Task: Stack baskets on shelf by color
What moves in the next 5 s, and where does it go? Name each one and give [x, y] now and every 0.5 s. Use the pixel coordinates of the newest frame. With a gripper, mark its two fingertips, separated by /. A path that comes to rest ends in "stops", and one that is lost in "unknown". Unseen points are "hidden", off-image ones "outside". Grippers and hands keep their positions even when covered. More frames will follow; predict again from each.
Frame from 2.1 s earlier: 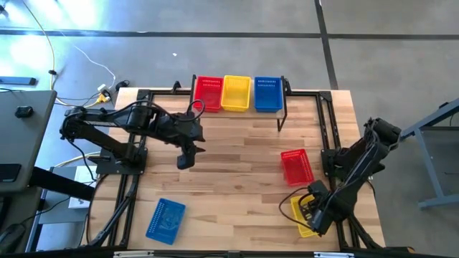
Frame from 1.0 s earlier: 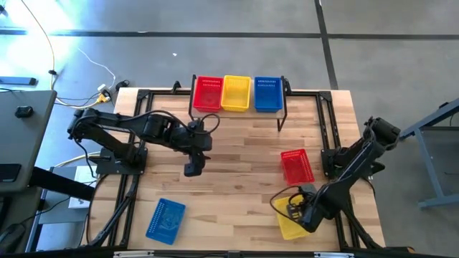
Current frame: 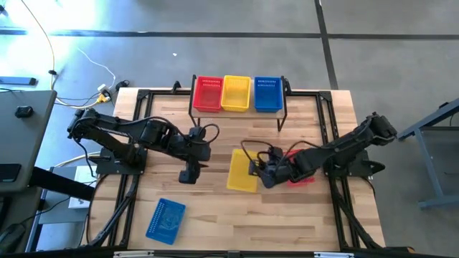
yellow plastic basket: [244, 171] [239, 162] [237, 157] [236, 155] [235, 155] [236, 155] [235, 151] [232, 138] [234, 116] [233, 92] [235, 86]
robot's left gripper: [210, 157]/[208, 166] [211, 164]/[209, 173] [222, 167]/[218, 175] [225, 167]/[222, 175] [224, 171]/[224, 171] [224, 172]/[224, 172] [220, 169]/[220, 169] [220, 158]/[220, 158] [226, 135]/[226, 135] [226, 110]/[226, 110] [229, 103]/[229, 103]
robot's right gripper: [254, 171]/[254, 171] [250, 162]/[250, 162] [246, 156]/[246, 156] [245, 156]/[245, 156] [245, 158]/[245, 158] [244, 158]/[248, 159] [245, 155]/[251, 157] [252, 142]/[257, 143] [259, 129]/[264, 129] [265, 115]/[270, 115] [264, 112]/[270, 112]

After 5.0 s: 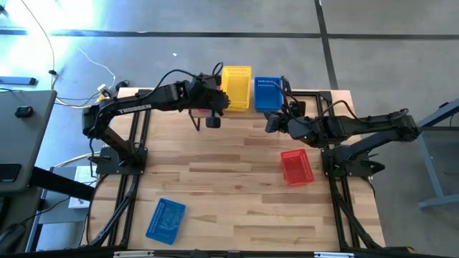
robot's left gripper: [229, 103]/[229, 103] [230, 103]/[230, 103] [230, 101]/[230, 102] [231, 103]/[231, 104] [231, 102]/[231, 105] [231, 95]/[231, 103] [208, 102]/[209, 109] [192, 134]/[193, 141] [181, 158]/[184, 163] [166, 176]/[171, 181] [156, 189]/[161, 193]
robot's right gripper: [264, 112]/[270, 112] [264, 112]/[270, 112] [264, 112]/[270, 112] [264, 112]/[270, 112] [264, 112]/[270, 112] [264, 112]/[270, 112] [262, 119]/[267, 119] [261, 127]/[266, 126] [264, 138]/[269, 136] [263, 144]/[268, 141] [264, 146]/[268, 142]

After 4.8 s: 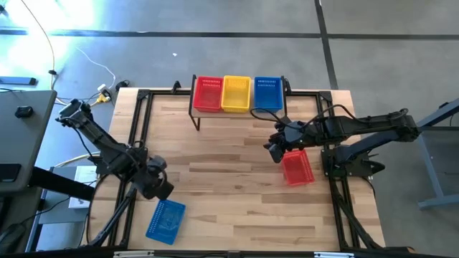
blue plastic basket: [166, 221] [166, 221] [166, 221] [172, 220] [190, 206] [209, 185] [218, 167] [225, 153] stops
robot's left gripper: [160, 184]/[165, 188] [151, 198]/[157, 202] [154, 204]/[159, 207] [161, 207]/[164, 208] [182, 197]/[183, 197] [204, 166]/[204, 166] [216, 146]/[216, 146] [216, 140]/[216, 140] [212, 145]/[212, 145] [212, 144]/[212, 144] [216, 147]/[216, 147]
robot's right gripper: [264, 146]/[268, 141] [265, 146]/[269, 142] [266, 146]/[270, 142] [266, 147]/[270, 142] [264, 152]/[267, 146] [258, 161]/[257, 153] [250, 169]/[248, 161] [234, 173]/[233, 164] [230, 180]/[228, 172] [226, 182]/[224, 174] [229, 176]/[229, 171]

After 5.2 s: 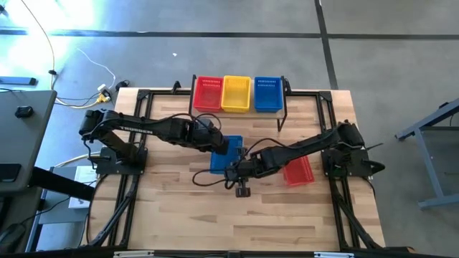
blue plastic basket: [226, 155] [230, 161] [238, 169] [247, 165] [259, 139] [271, 103] [277, 83] [273, 88] [269, 91] stops
robot's left gripper: [216, 147]/[216, 147] [216, 149]/[219, 150] [215, 149]/[218, 153] [212, 142]/[214, 147] [208, 130]/[209, 136] [208, 120]/[210, 126] [208, 110]/[211, 115] stops
robot's right gripper: [229, 173]/[229, 173] [233, 173]/[233, 173] [241, 183]/[241, 182] [247, 180]/[247, 180] [257, 157]/[257, 157] [280, 110]/[280, 110] [283, 96]/[283, 96] [276, 103]/[276, 103] [273, 105]/[273, 105] [274, 103]/[275, 99] [276, 107]/[279, 102]

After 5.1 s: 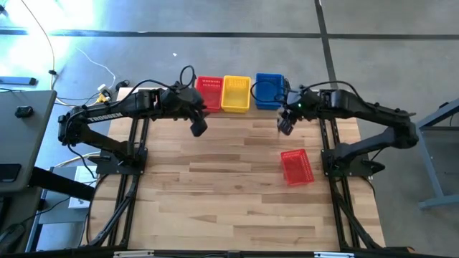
red plastic basket: [297, 167] [297, 167] [297, 167] [297, 167] [297, 167] [295, 168] [287, 167] [265, 157] [247, 154] [237, 150] [233, 149]
robot's left gripper: [207, 108]/[210, 113] [209, 115]/[211, 120] [211, 121]/[212, 126] [212, 126]/[213, 132] [216, 135]/[217, 141] [217, 142]/[217, 149] [217, 145]/[216, 151] [219, 150]/[218, 157] [222, 160]/[221, 167] [224, 165]/[222, 172] [222, 162]/[220, 168]
robot's right gripper: [278, 112]/[281, 108] [285, 143]/[289, 141] [297, 164]/[302, 163] [306, 167]/[312, 166] [307, 167]/[310, 167] [305, 168]/[307, 168] [297, 171]/[298, 171] [275, 161]/[275, 161] [257, 158]/[257, 158] [245, 153]/[245, 153] [240, 153]/[240, 153]

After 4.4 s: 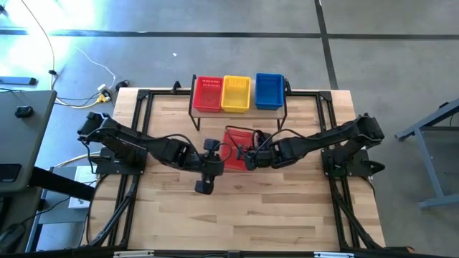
red plastic basket: [237, 150] [233, 149] [230, 148] [229, 149] [222, 134] [209, 103] [206, 86] [208, 86] [208, 88] [208, 90] [208, 94]
robot's left gripper: [223, 165]/[222, 172] [222, 162]/[221, 168] [220, 165]/[220, 166] [217, 165]/[217, 165] [214, 157]/[214, 157] [203, 122]/[203, 122] [197, 104]/[197, 104] [200, 103]/[200, 103] [201, 104]/[201, 104] stops
robot's right gripper: [246, 154]/[246, 154] [241, 152]/[241, 152] [237, 153]/[237, 153] [238, 149]/[242, 149] [243, 138]/[248, 138] [251, 126]/[256, 125] [253, 117]/[258, 115] [253, 113]/[258, 111] [253, 113]/[258, 111] [253, 112]/[258, 110] [255, 103]/[260, 101]

